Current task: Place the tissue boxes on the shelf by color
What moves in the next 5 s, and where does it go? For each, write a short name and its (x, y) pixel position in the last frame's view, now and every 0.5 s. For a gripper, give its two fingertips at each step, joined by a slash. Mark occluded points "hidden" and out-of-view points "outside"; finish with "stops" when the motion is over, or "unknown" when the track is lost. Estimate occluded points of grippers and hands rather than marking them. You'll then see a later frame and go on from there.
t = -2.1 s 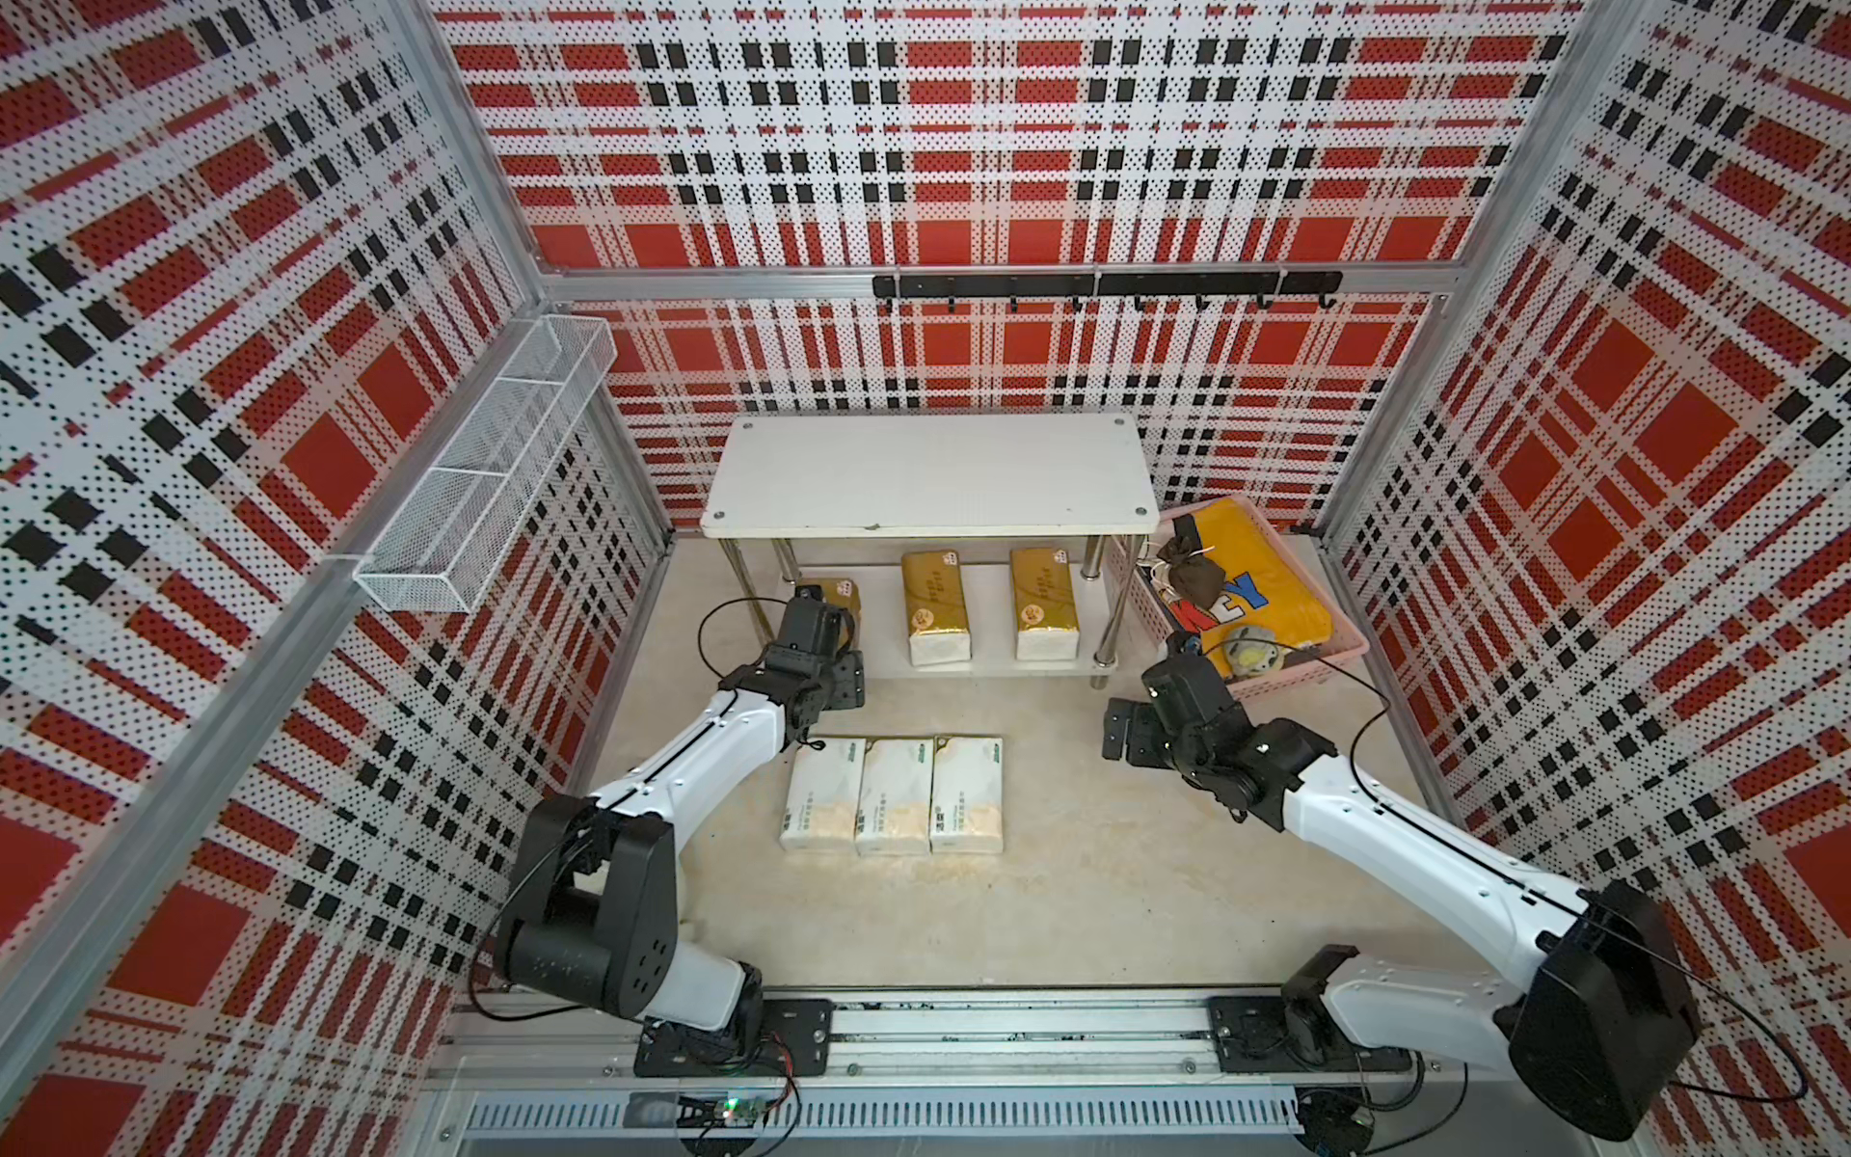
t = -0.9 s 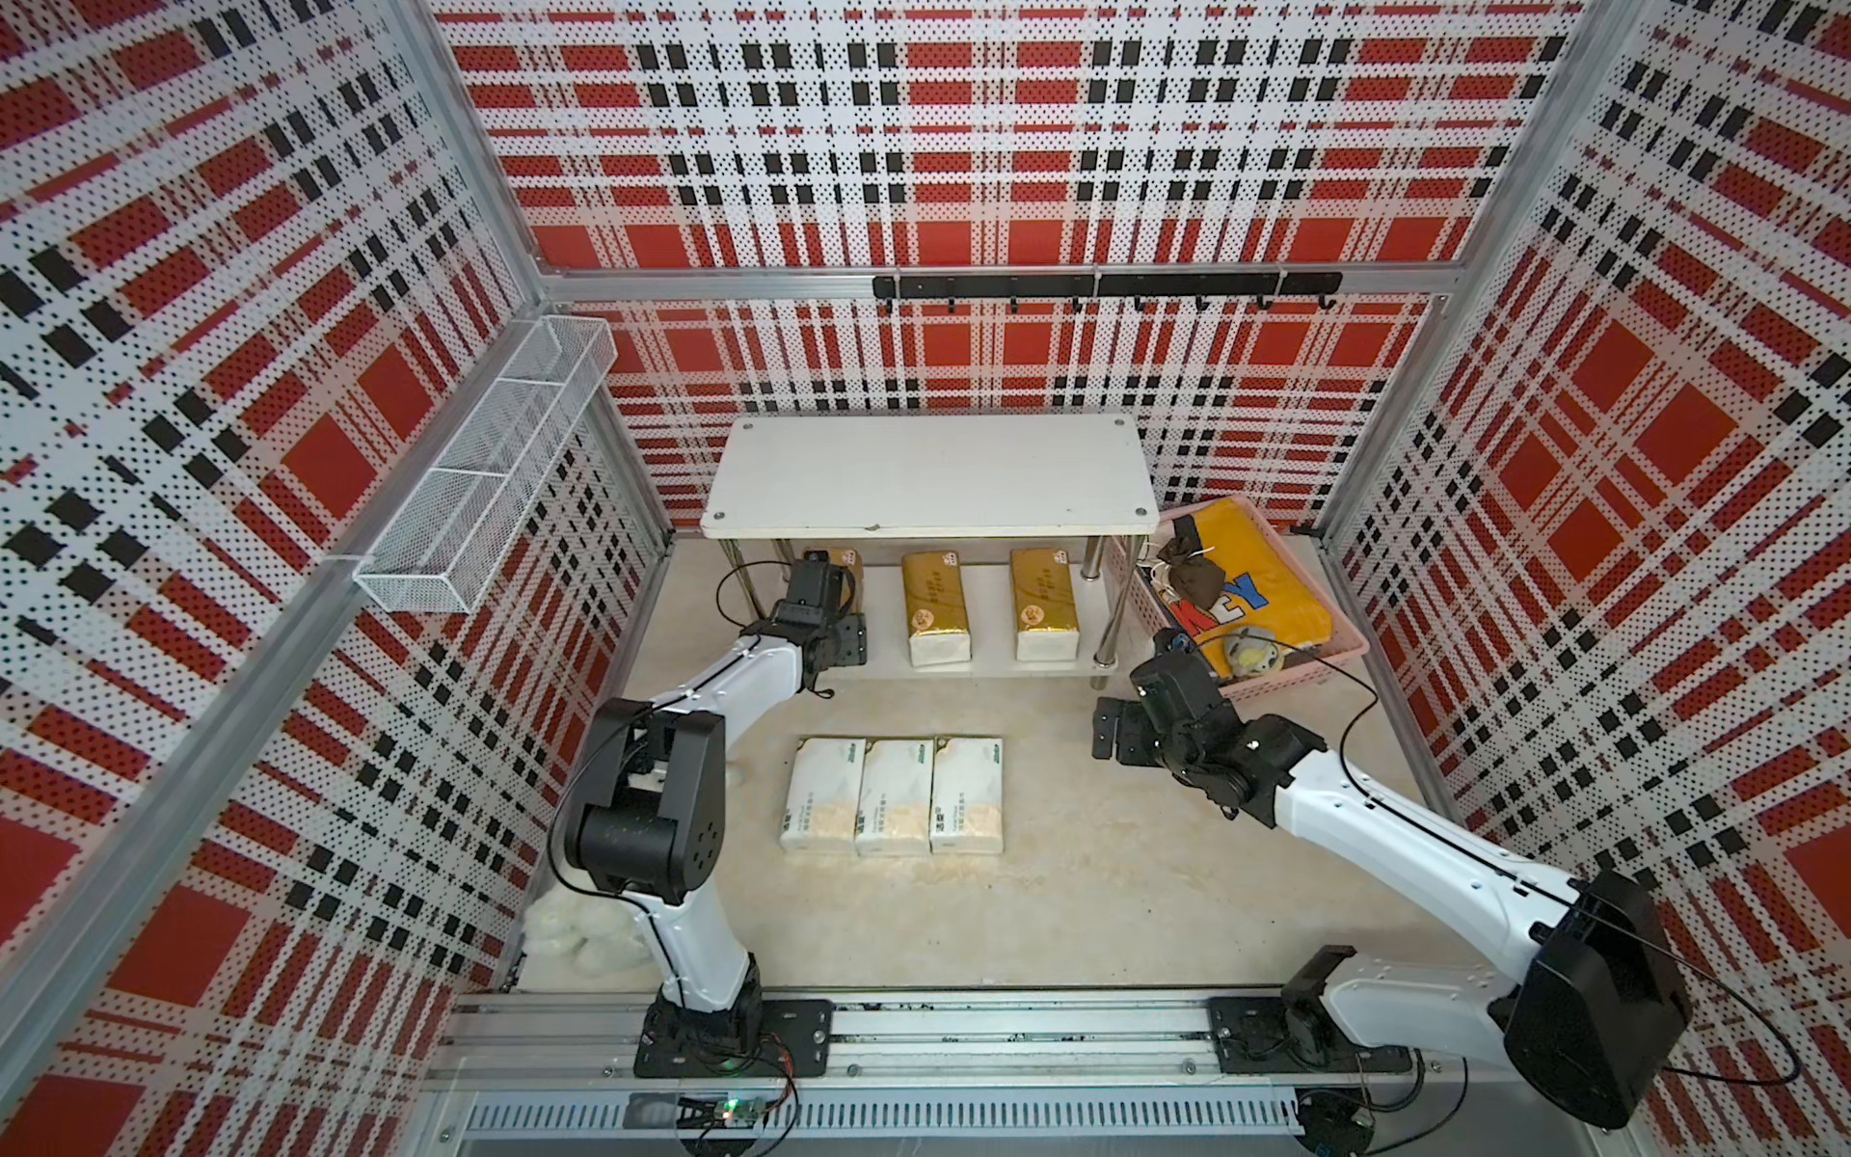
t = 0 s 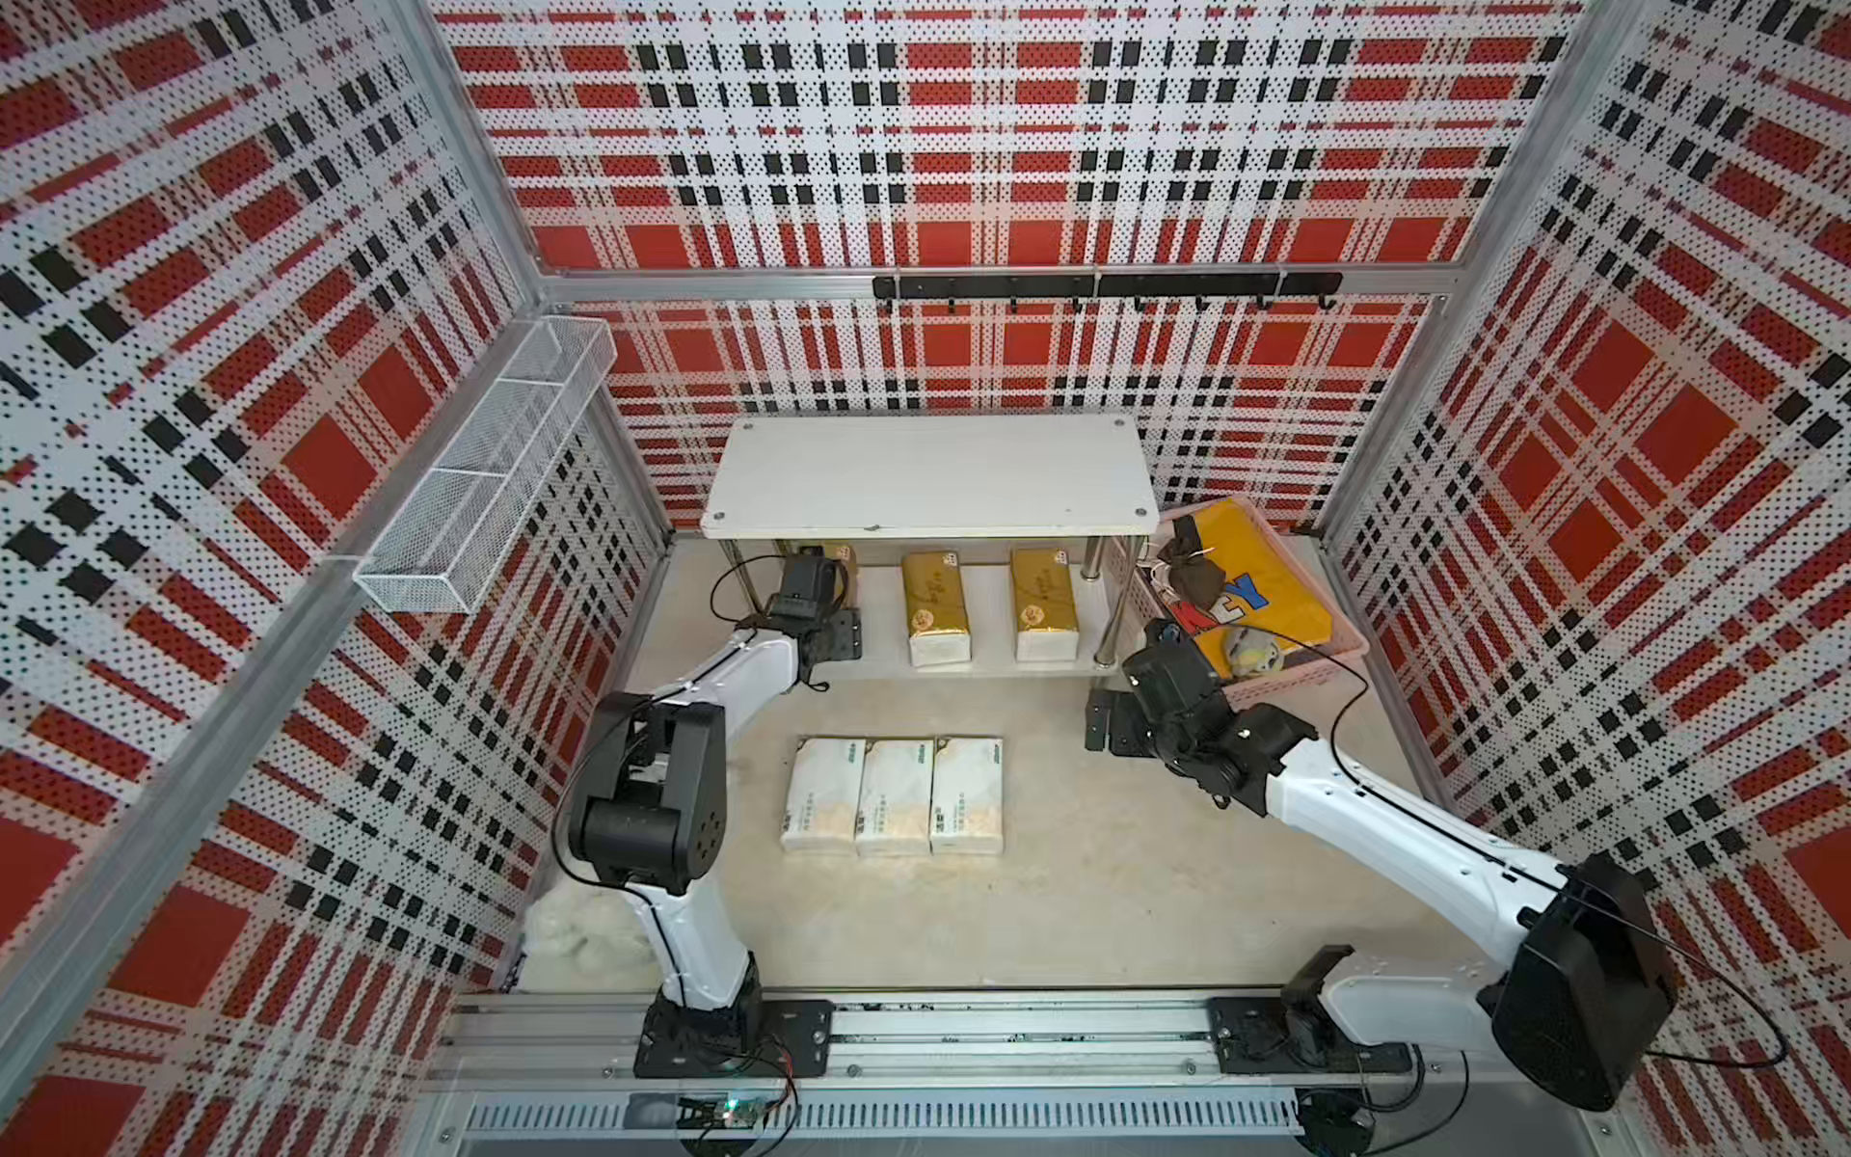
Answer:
robot's left gripper: (797, 633)/(848, 631) (796, 640)/(847, 638) (794, 643)/(855, 642) (786, 631)/(850, 627) (776, 625)/(844, 620) (791, 654)/(863, 642) (806, 690)/(879, 676) (804, 716)/(874, 699) (766, 705)/(835, 681) stops
robot's right gripper: (1088, 710)/(1162, 713) (1087, 710)/(1161, 713) (1085, 710)/(1159, 712) (1087, 714)/(1161, 716) (1088, 714)/(1162, 716) (1084, 721)/(1158, 723) (1057, 746)/(1131, 745) (990, 793)/(1065, 787) (949, 803)/(1023, 794) (932, 803)/(1006, 793) (931, 802)/(1004, 795)

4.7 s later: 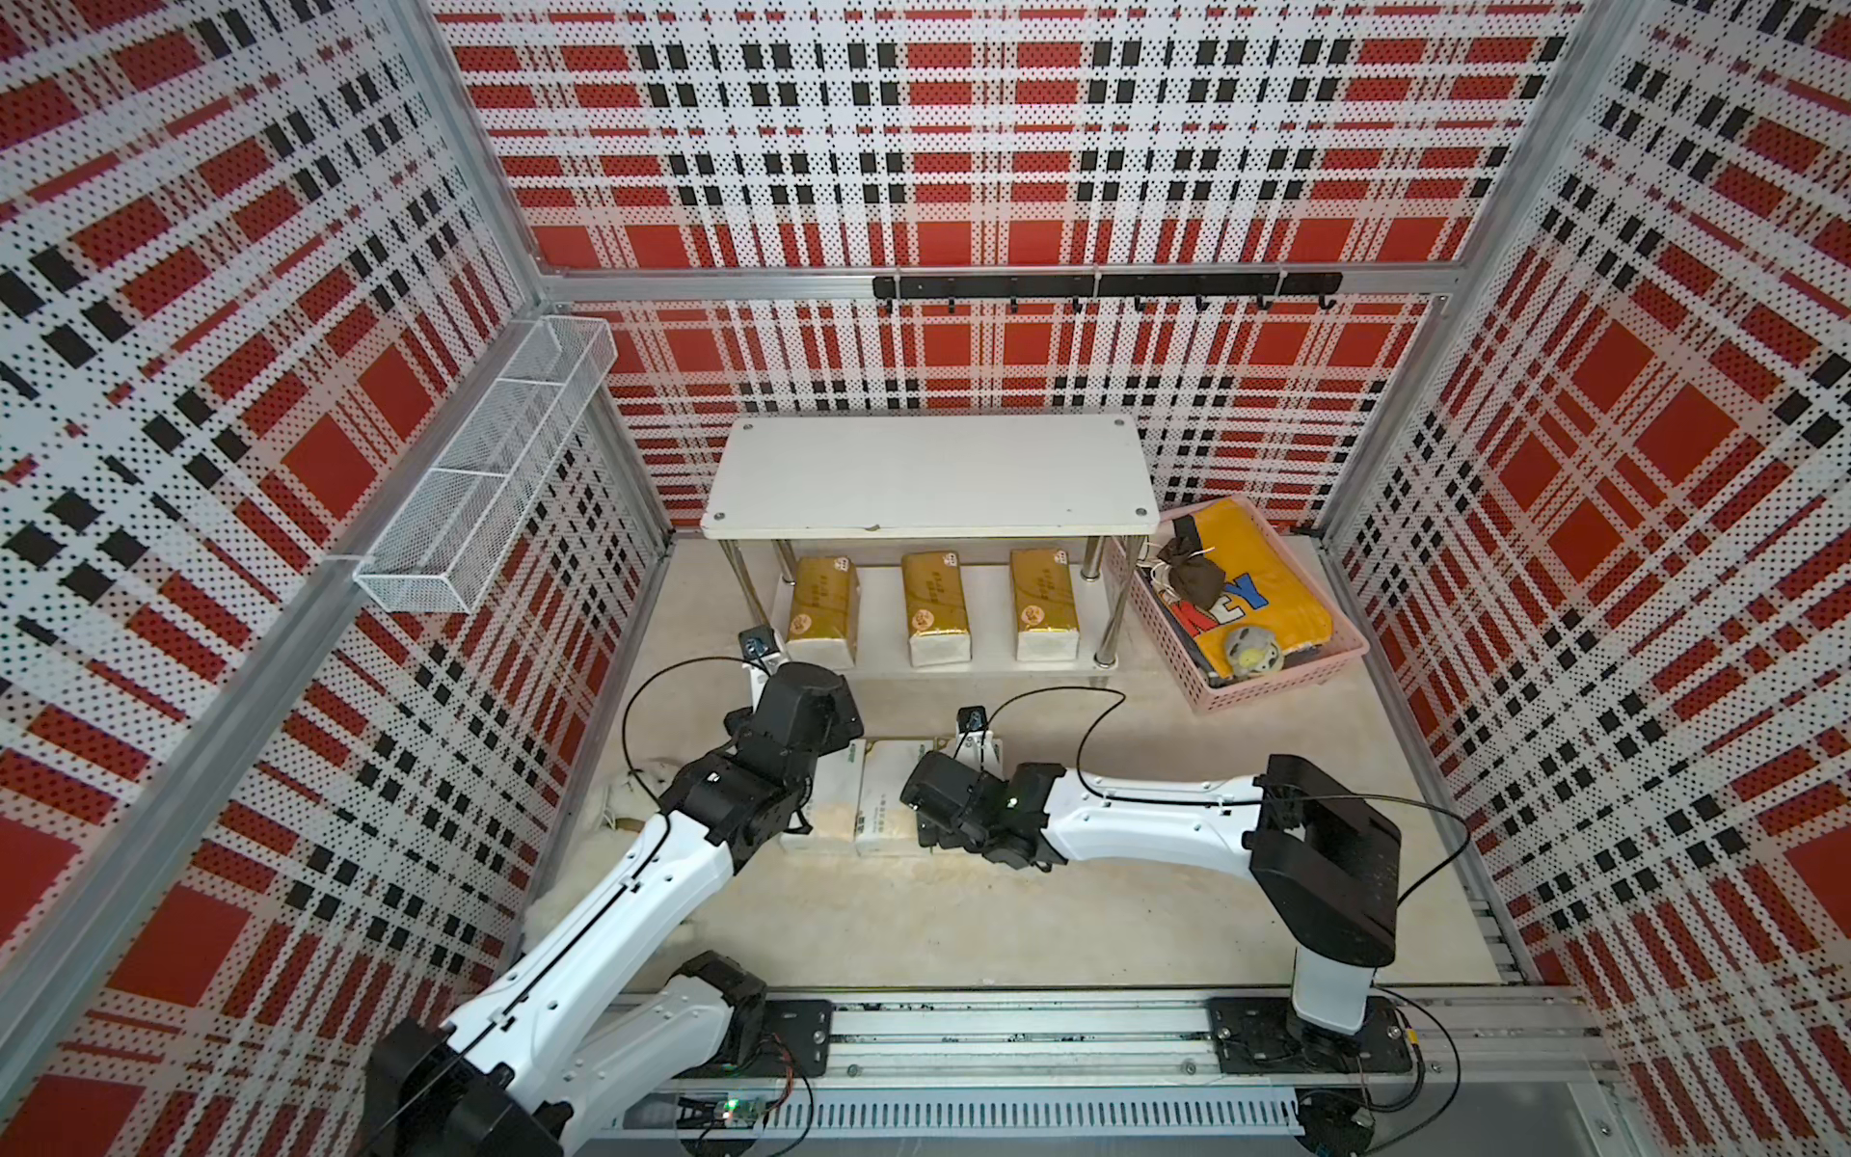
white tissue pack: (966, 793) (969, 793) (988, 793) (999, 793) (1004, 793) (1004, 793) (1008, 786) (1028, 770) (1038, 709) (1058, 636) (1078, 580)
robot's left gripper: (768, 710)/(837, 688) (770, 701)/(839, 680) (777, 694)/(845, 674) (793, 696)/(861, 678) (798, 691)/(866, 675) (797, 691)/(865, 674) (792, 690)/(861, 672) (791, 690)/(859, 672) (802, 692)/(870, 676) stops
robot's right gripper: (929, 805)/(1003, 796) (937, 799)/(1010, 794) (963, 815)/(1034, 804) (974, 824)/(1045, 808) (977, 832)/(1049, 814) (979, 831)/(1045, 814) (980, 823)/(1046, 805) (1008, 820)/(1077, 799) (1016, 759)/(1088, 737) (1034, 687)/(1110, 669) (1044, 643)/(1123, 624)

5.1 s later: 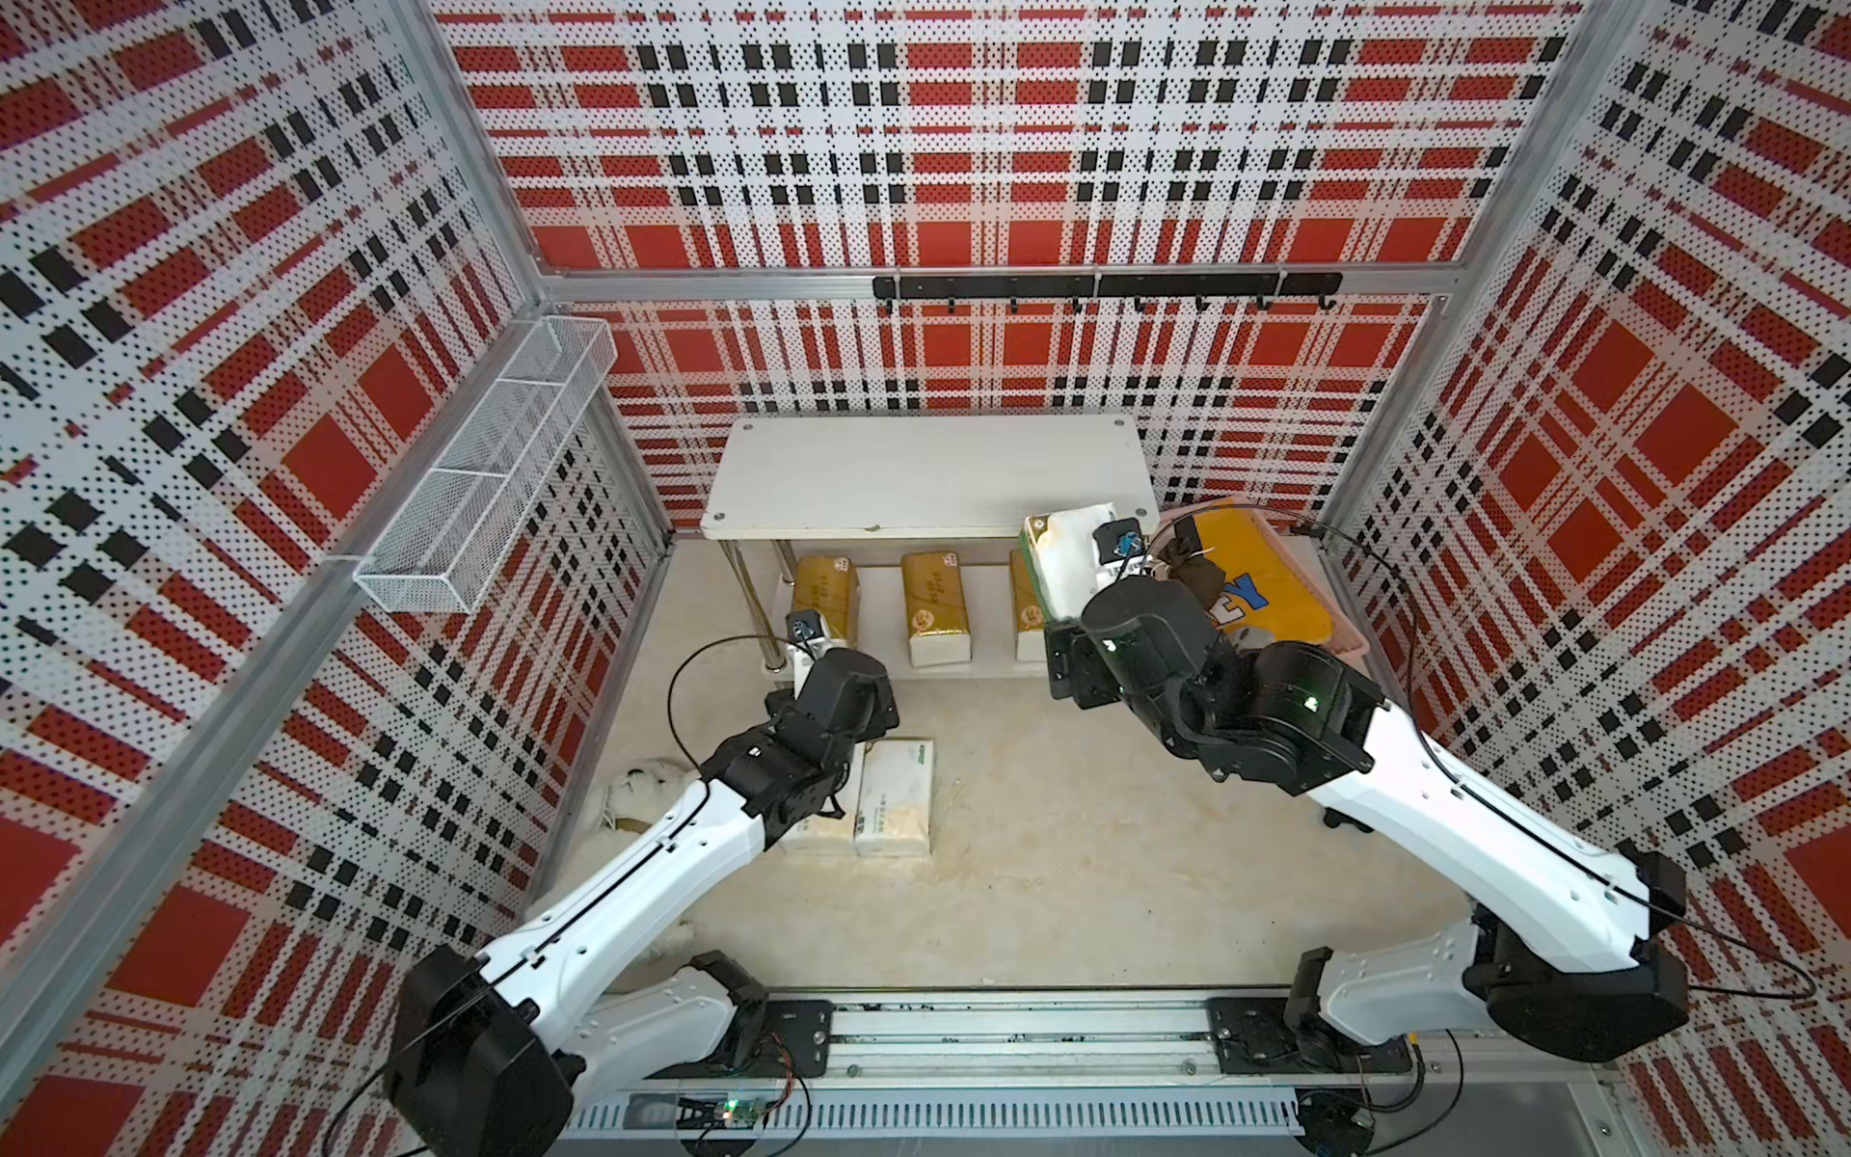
white tissue pack: (1082, 570) (1125, 492) (1107, 461) (1090, 440) (1078, 441) stops
robot's right gripper: (1051, 628)/(1131, 609) (1089, 549)/(1170, 539) (1067, 517)/(1140, 508) (1064, 488)/(1136, 482) (1047, 475)/(1119, 471) (1045, 472)/(1124, 471) (1047, 467)/(1126, 467) (1043, 465)/(1123, 464) (1051, 452)/(1134, 451) (1055, 457)/(1137, 458) (1043, 468)/(1122, 471)

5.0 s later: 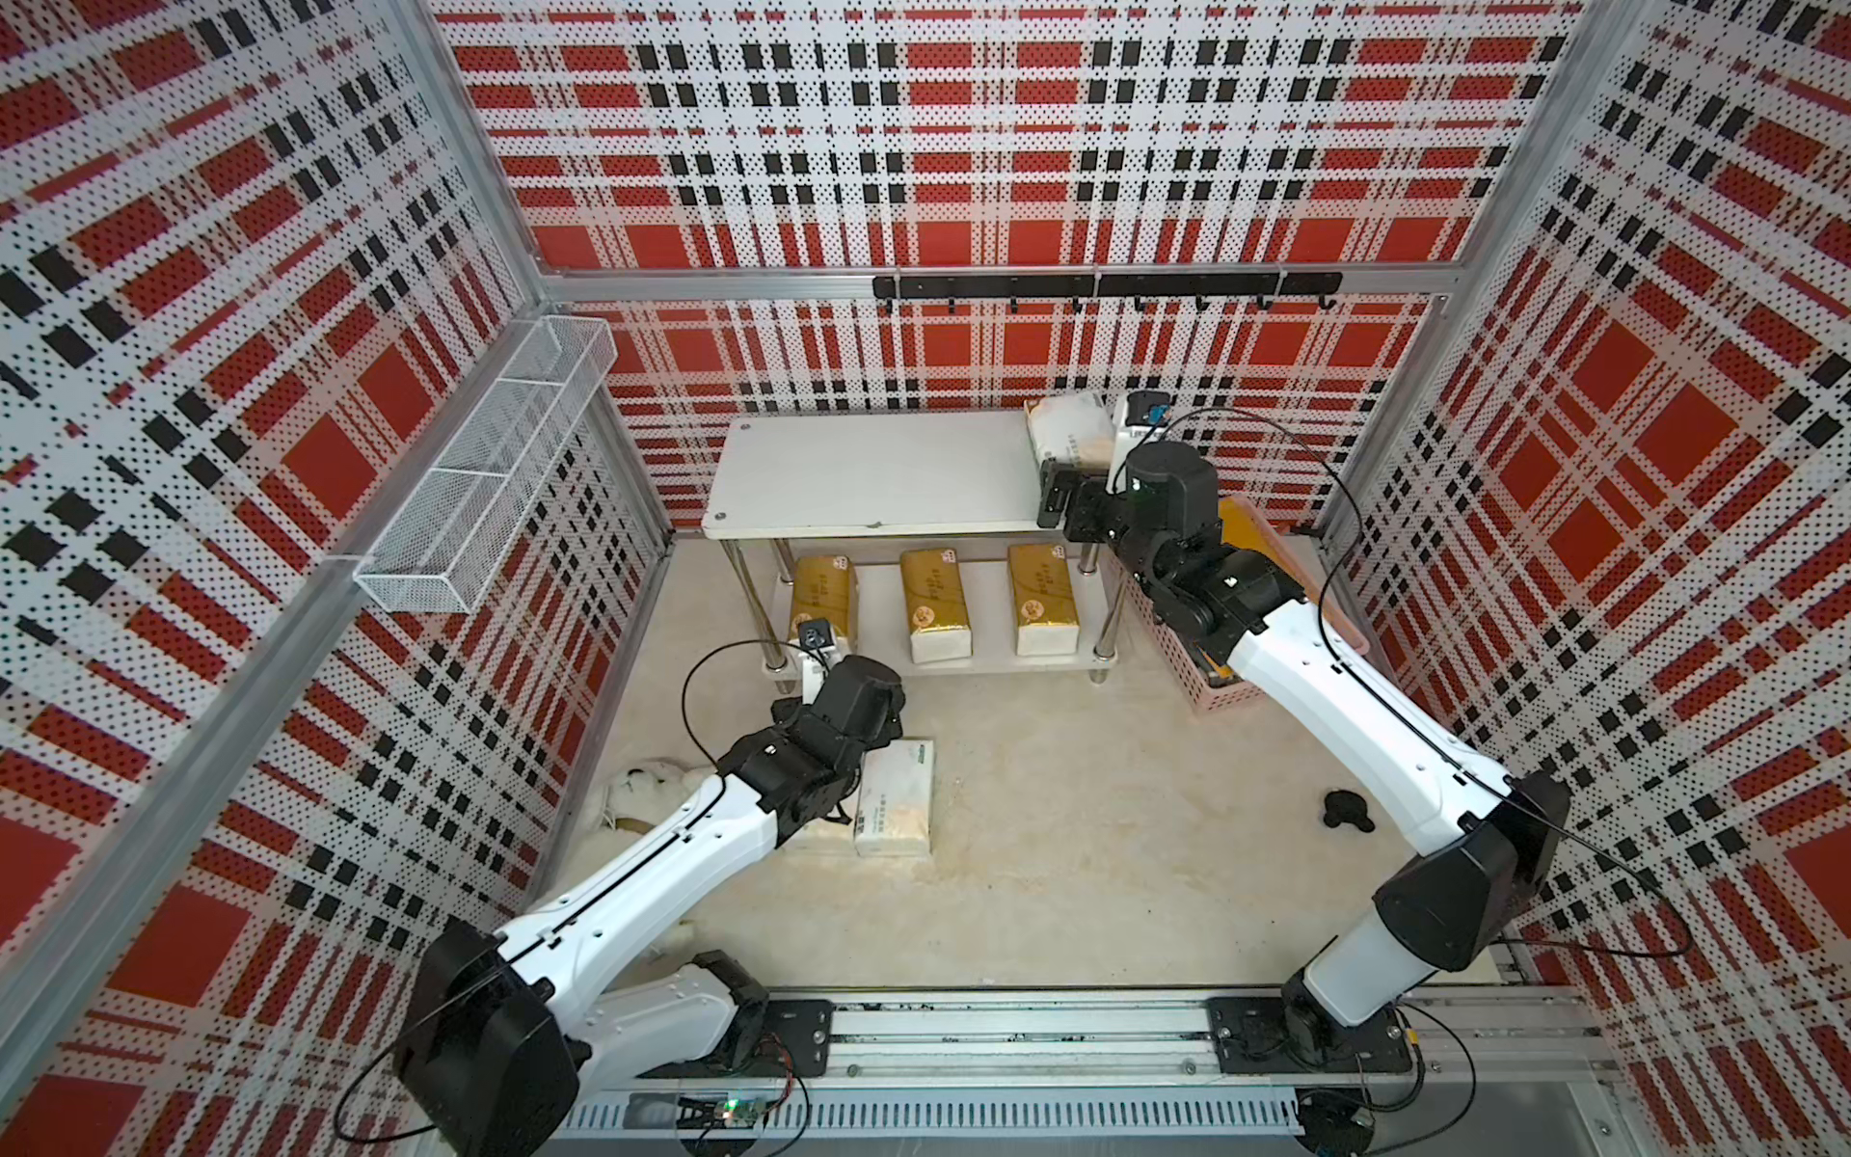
robot's left gripper: (809, 705)/(877, 689) (806, 707)/(874, 692) (841, 718)/(910, 706) (850, 728)/(919, 715) (854, 775)/(923, 764) (856, 807)/(923, 796) (862, 808)/(934, 800) (873, 821)/(944, 819) (884, 838)/(956, 835) (879, 854)/(948, 846) (885, 855)/(954, 852)
robot's right gripper: (1043, 468)/(1122, 471) (1058, 457)/(1141, 461) (1155, 460)/(1250, 471) (1180, 669)/(1269, 673) (1115, 733)/(1193, 726) (1097, 734)/(1173, 725) (1092, 733)/(1168, 726) (1079, 737)/(1154, 727) stops

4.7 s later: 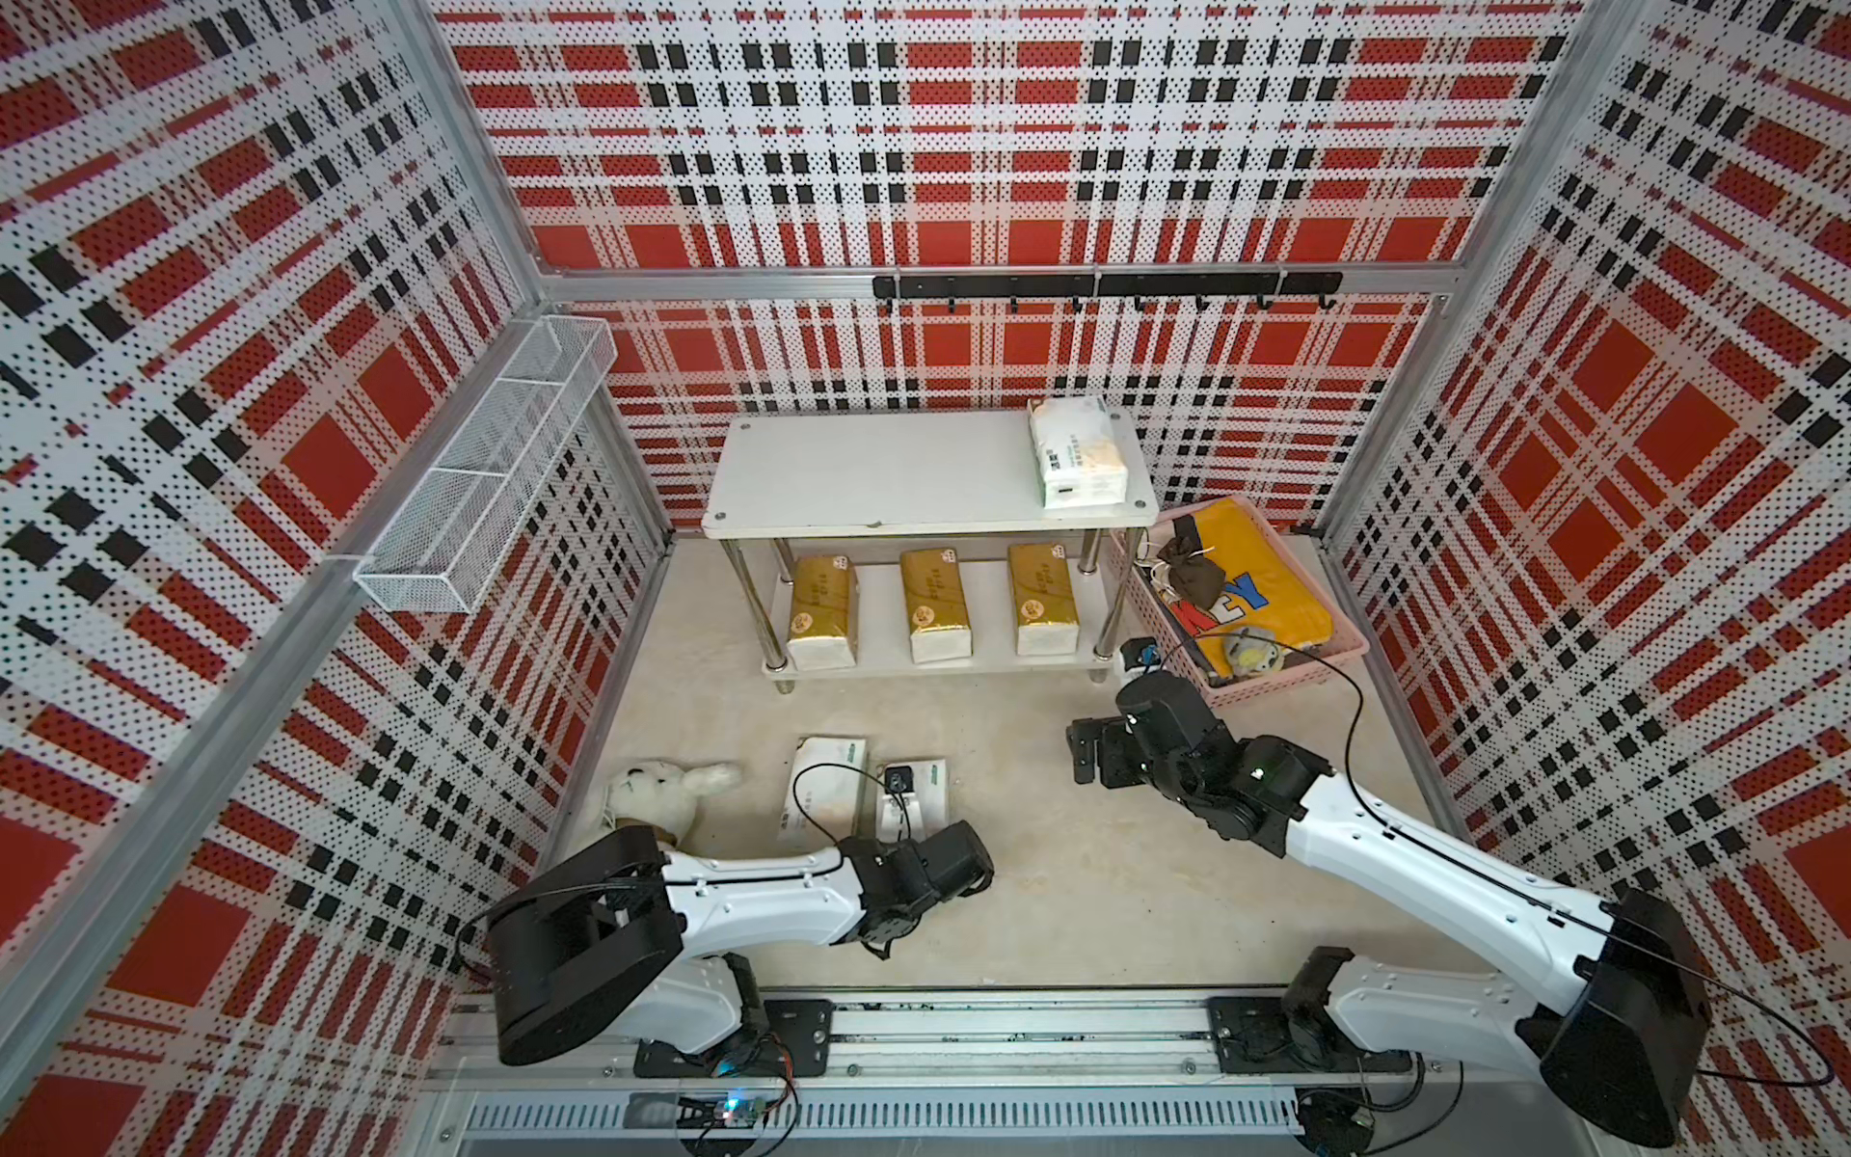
white tissue pack: (911, 813) (923, 800) (935, 786) (944, 727) (953, 656) (948, 598) (936, 537) (939, 496) (937, 470) (935, 445) (934, 450)
robot's left gripper: (881, 854)/(948, 848) (891, 854)/(950, 851) (912, 824)/(969, 824) (931, 769)/(989, 769) (931, 697)/(992, 699) (917, 642)/(981, 643) (895, 583)/(958, 583) (907, 538)/(967, 539) (902, 498)/(963, 496) (901, 483)/(966, 479) (897, 483)/(970, 478)
robot's right gripper: (1068, 735)/(1143, 724) (1071, 738)/(1145, 727) (1075, 740)/(1149, 729) (1074, 740)/(1149, 726) (1071, 732)/(1145, 717) (1067, 727)/(1141, 711) (1058, 729)/(1132, 712) (1048, 735)/(1120, 717) (1036, 738)/(1107, 718) stops

